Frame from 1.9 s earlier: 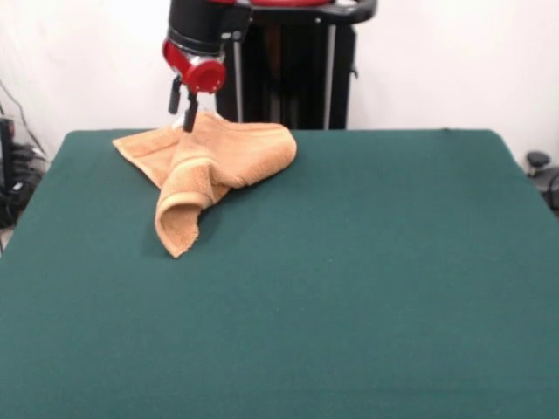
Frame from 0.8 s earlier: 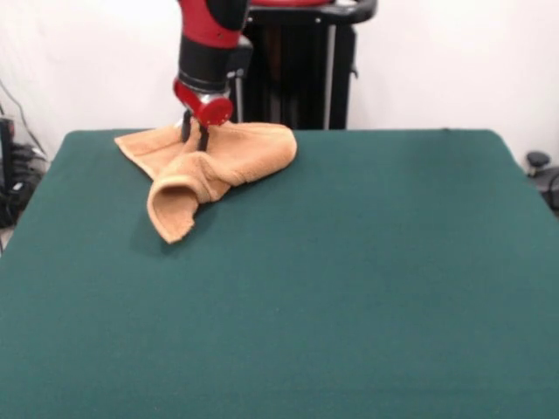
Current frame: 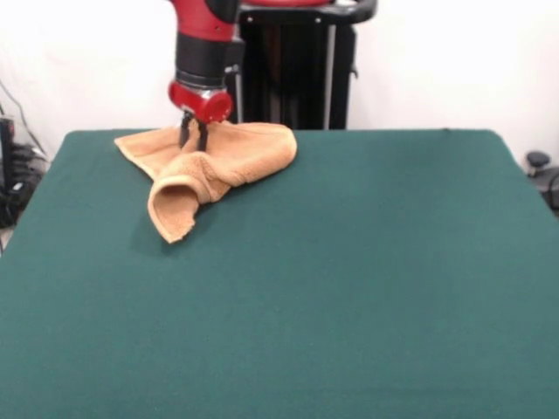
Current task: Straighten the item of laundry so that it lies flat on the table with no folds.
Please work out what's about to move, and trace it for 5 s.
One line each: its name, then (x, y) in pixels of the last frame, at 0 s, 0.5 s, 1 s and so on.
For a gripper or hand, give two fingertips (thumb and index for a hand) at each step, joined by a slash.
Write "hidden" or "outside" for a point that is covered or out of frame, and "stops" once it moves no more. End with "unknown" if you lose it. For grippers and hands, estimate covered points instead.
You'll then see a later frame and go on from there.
orange towel: (201, 167) (202, 167) (203, 167) (203, 166) (184, 160) (159, 151) (144, 143) (142, 143) (139, 145) (141, 146) (157, 159)
red robot gripper with black fingers: (183, 146)/(201, 154) (188, 144)/(201, 154) (190, 144)/(202, 154) (185, 145)/(200, 153) (163, 139)/(177, 148) (137, 127)/(149, 138) (121, 117)/(132, 128) (122, 116)/(134, 127) (128, 118)/(136, 128) (133, 120)/(140, 130) (148, 130)/(162, 141)

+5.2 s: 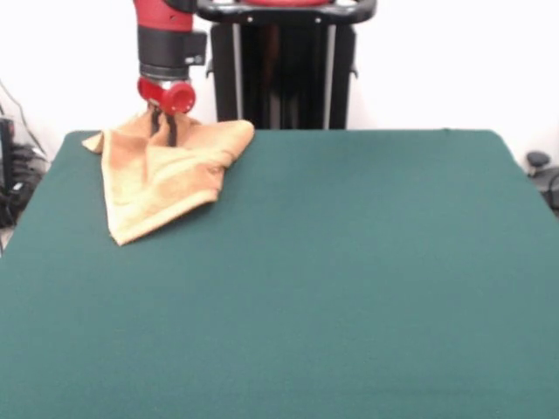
orange towel: (165, 166) (176, 172) (187, 175) (199, 177) (202, 178) (208, 179) stops
red robot gripper with black fingers: (155, 134)/(173, 146) (162, 141)/(182, 152) (175, 144)/(191, 156) (190, 147)/(202, 160) (191, 147)/(205, 161) (194, 148)/(219, 162) (195, 148)/(220, 162) (194, 147)/(219, 160) (190, 131)/(214, 143) (180, 98)/(204, 113) (196, 112)/(221, 123)

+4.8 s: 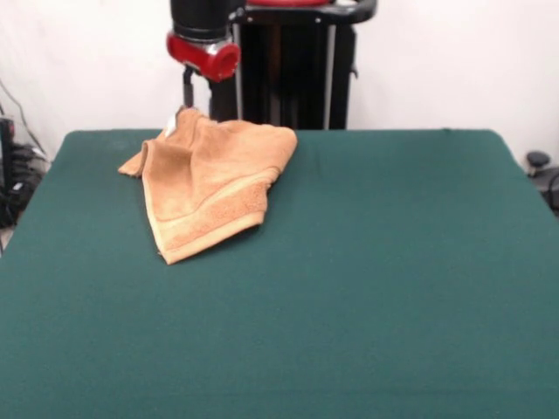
red robot gripper with black fingers: (189, 107)/(214, 120) (208, 120)/(232, 129) (235, 131)/(259, 138) (260, 142)/(285, 148) (243, 134)/(273, 141) (210, 110)/(234, 134) (169, 74)/(181, 106) (163, 67)/(174, 97) (214, 109)/(230, 124) (208, 114)/(227, 127) (209, 118)/(231, 130)

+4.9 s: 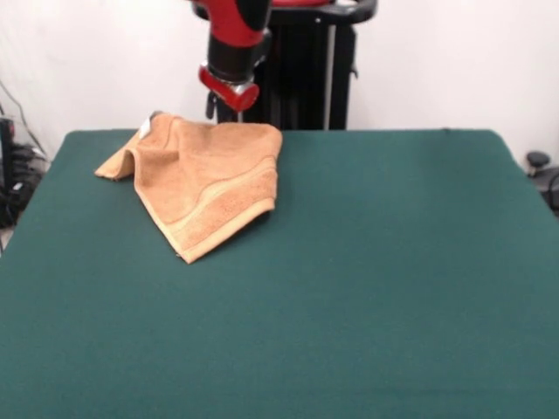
white paper sign with red writing: hidden hidden hidden hidden hidden hidden hidden (66, 410) (231, 313) (254, 299) (265, 294)
red robot gripper with black fingers: (210, 118)/(231, 130) (206, 120)/(229, 131) (205, 123)/(230, 132) (188, 81)/(208, 99) (175, 72)/(193, 92) (176, 95)/(194, 111) (194, 124)/(215, 135) (206, 138)/(233, 151) (179, 101)/(202, 126) (162, 71)/(179, 103) (139, 64)/(158, 94)
human hand: outside outside outside outside outside outside outside outside (101, 395)/(79, 367) (50, 413)/(37, 388) (93, 417)/(72, 392)

